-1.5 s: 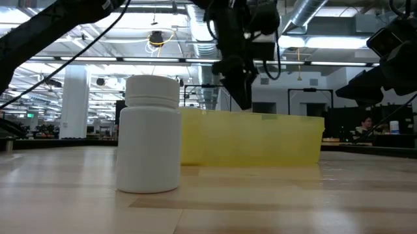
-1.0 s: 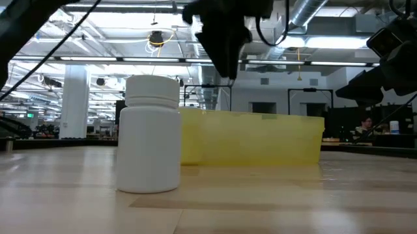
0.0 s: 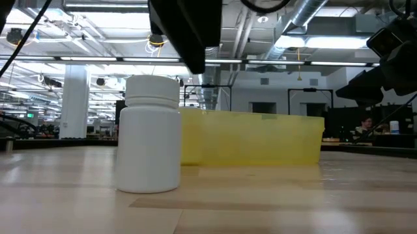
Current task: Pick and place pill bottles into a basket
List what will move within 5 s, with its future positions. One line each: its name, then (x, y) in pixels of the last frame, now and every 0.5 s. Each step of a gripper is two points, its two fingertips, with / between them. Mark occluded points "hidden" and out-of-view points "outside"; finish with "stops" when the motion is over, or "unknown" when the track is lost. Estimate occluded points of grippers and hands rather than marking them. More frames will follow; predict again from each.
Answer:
white pill bottle: (149, 134) (148, 134) (147, 134) (157, 127) (183, 109) (211, 87) (247, 52) (251, 54) (249, 67) (251, 84) (255, 101)
robot's left gripper: (199, 72)/(209, 49) (176, 79)/(181, 58) (164, 127)/(168, 119) (153, 146)/(152, 143) (156, 146)/(157, 141) (227, 91)/(244, 66) (261, 49)/(272, 33) (249, 67)/(255, 56) (251, 80)/(257, 70) (252, 96)/(258, 89) (255, 108)/(261, 102)

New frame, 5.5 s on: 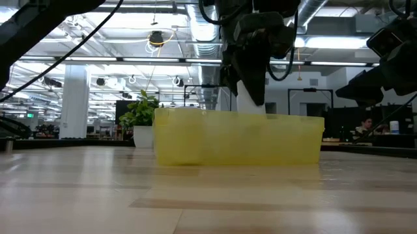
white pill bottle: (251, 105) (259, 121) (268, 137) (275, 150) stops
robot's left gripper: (251, 112)/(259, 105) (251, 112)/(259, 105) (256, 82)/(265, 71) outside (193, 10)/outside (131, 62)/(121, 47) (117, 84)/(109, 74) (114, 80)/(104, 69) (98, 50)/(81, 34) stops

